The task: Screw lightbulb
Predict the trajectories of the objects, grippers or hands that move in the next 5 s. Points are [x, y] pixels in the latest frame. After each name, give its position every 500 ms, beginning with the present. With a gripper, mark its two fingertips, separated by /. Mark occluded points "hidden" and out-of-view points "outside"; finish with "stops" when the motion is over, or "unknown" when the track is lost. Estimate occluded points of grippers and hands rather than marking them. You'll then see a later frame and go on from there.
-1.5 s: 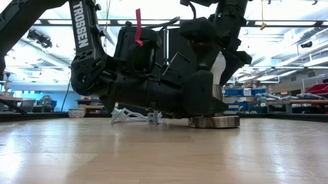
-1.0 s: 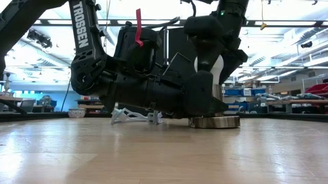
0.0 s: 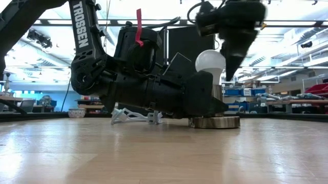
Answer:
robot's right gripper: [230, 76]/[228, 81] [251, 75]/[248, 74] [228, 84]/[228, 89] [218, 75]/[215, 83] [208, 82]/[206, 88] [214, 76]/[211, 83] [214, 74]/[209, 82] [213, 74]/[208, 82] [208, 77]/[206, 83] stops

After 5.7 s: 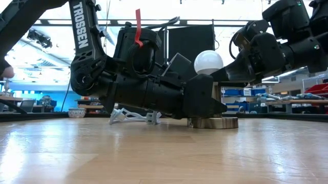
white light bulb: [209, 66] [209, 67] [205, 68] [205, 69] [203, 70] [199, 72] [193, 73] [196, 71] [204, 65] [212, 60] [216, 57]
brushed metal lamp base: [213, 111] [212, 111] [210, 111] [207, 111] [204, 111] [200, 111] [195, 111] [198, 111] [207, 110] [216, 109] [222, 108]
bundled white power cord: [135, 117] [134, 117] [132, 117] [128, 117] [124, 116] [121, 116] [117, 116] [122, 116] [134, 116] [147, 116] [154, 117]
robot's left gripper: [211, 127]/[220, 128] [210, 126]/[220, 128] [207, 126]/[218, 127] [201, 124]/[212, 126] [197, 120]/[209, 121] [193, 112]/[205, 113] [190, 114]/[202, 115] [195, 116]/[207, 116] [217, 124]/[226, 126] [230, 127]/[231, 127] [230, 125]/[228, 124]
robot's right gripper: [208, 79]/[206, 82] [208, 78]/[206, 82] [205, 79]/[205, 83] [204, 80]/[206, 84] [199, 81]/[203, 84] [194, 82]/[200, 85] [189, 84]/[196, 87] [188, 81]/[199, 87] [222, 82]/[219, 89] [228, 82]/[219, 85] [223, 74]/[210, 81]

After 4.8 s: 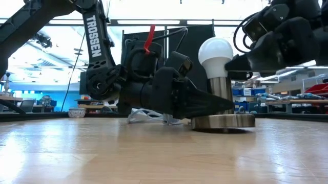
white light bulb: [216, 57] [216, 56] [216, 56] [214, 57] [213, 60] [209, 64] [206, 65] [203, 66] [204, 67] [217, 67] [218, 60]
brushed metal lamp base: [222, 108] [222, 108] [222, 108] [223, 107] [220, 108] [214, 110] [209, 110] [203, 110] [206, 110] [219, 112] [223, 110]
bundled white power cord: [154, 117] [154, 117] [154, 117] [154, 117] [149, 117] [139, 117] [131, 116] [125, 116] [125, 116] [136, 117] [150, 117]
robot's left gripper: [230, 126]/[228, 126] [230, 124]/[228, 124] [230, 124]/[228, 124] [230, 124]/[229, 123] [222, 127]/[226, 126] [213, 124]/[221, 125] [204, 118]/[215, 120] [199, 113]/[211, 117] [204, 118]/[216, 121] [220, 127]/[230, 129] [231, 127]/[235, 128]
robot's right gripper: [225, 68]/[213, 75] [218, 70]/[205, 79] [214, 67]/[203, 75] [213, 69]/[205, 75] [211, 74]/[205, 79] [208, 78]/[206, 81] [202, 79]/[203, 81] [196, 80]/[199, 83] [196, 81]/[201, 86] [210, 86]/[210, 90] [220, 93]/[213, 96]

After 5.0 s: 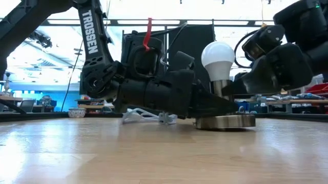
white light bulb: [218, 60] [215, 58] [199, 55] [195, 55] stops
brushed metal lamp base: [223, 110] [222, 109] [208, 106] [206, 106] stops
robot's left gripper: [231, 127]/[235, 128] [230, 127]/[231, 128] [213, 124]/[212, 124] [212, 123]/[212, 123] [213, 121]/[212, 121] stops
robot's right gripper: [220, 93]/[213, 96] [221, 87]/[212, 94] [217, 80]/[210, 88] [222, 78]/[215, 92] [226, 75]/[220, 91] [218, 64]/[216, 80] [218, 70]/[217, 87] [210, 69]/[210, 81] [195, 62]/[194, 76] [193, 65]/[193, 77] [192, 70]/[192, 81]

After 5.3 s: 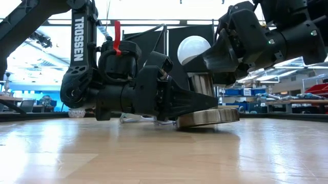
white light bulb: [195, 56] [195, 56] [195, 56] [196, 56] [196, 59] [196, 61] [197, 64] [196, 66] [196, 67] [197, 66] [199, 64]
brushed metal lamp base: [206, 105] [206, 105] [206, 105] [206, 105] [205, 105] [204, 106] [203, 107] [202, 109] [201, 110] [203, 110] [206, 110]
bundled white power cord: [147, 118] [147, 118] [147, 118] [147, 118] [144, 117] [140, 117] [134, 116] [130, 116] [128, 116] [128, 116] [131, 116]
robot's left gripper: [212, 121]/[213, 120] [212, 121]/[213, 120] [212, 121]/[213, 120] [212, 121]/[213, 120] [212, 120]/[213, 120] [206, 119]/[212, 118] [205, 120]/[214, 120] [199, 116]/[210, 117] [199, 117]/[210, 118] [199, 116]/[211, 118] [207, 120]/[217, 122]
robot's right gripper: [184, 70]/[186, 80] [183, 70]/[186, 79] [183, 70]/[186, 79] [184, 71]/[185, 78] [184, 73]/[186, 78] [185, 75]/[189, 80] [184, 77]/[189, 81] [185, 76]/[192, 81] [184, 79]/[193, 82] [181, 79]/[191, 83] [184, 80]/[195, 85]

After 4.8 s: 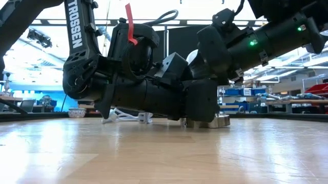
white light bulb: [199, 66] [200, 62] [198, 58] [194, 54] [192, 52] [192, 52] [193, 52] [193, 52] [194, 53] [195, 57] [194, 61]
brushed metal lamp base: [205, 110] [208, 109] [207, 108] [203, 106] [200, 104] [201, 104] [202, 104] [202, 104] [204, 104] stops
bundled white power cord: [128, 116] [136, 116] [141, 117] [144, 117] [146, 117] [146, 117] [146, 117] [146, 117] [146, 117] [146, 117] [140, 117]
robot's left gripper: [204, 118]/[215, 120] [213, 119]/[219, 121] [216, 120]/[214, 119] [213, 120]/[204, 117] [212, 119]/[204, 115] [213, 117]/[205, 114] [214, 118]/[207, 115] [214, 118]/[207, 115] [215, 118]/[210, 115] [213, 121]/[214, 119] [205, 119]/[212, 118]
robot's right gripper: [179, 79]/[193, 85] [196, 83]/[202, 85] [200, 87]/[199, 92] [192, 62]/[187, 74] [187, 60]/[182, 73] [185, 65]/[182, 77] [179, 66]/[177, 77] [179, 67]/[178, 76] [179, 69]/[178, 77] [182, 73]/[185, 79] [185, 76]/[191, 81]

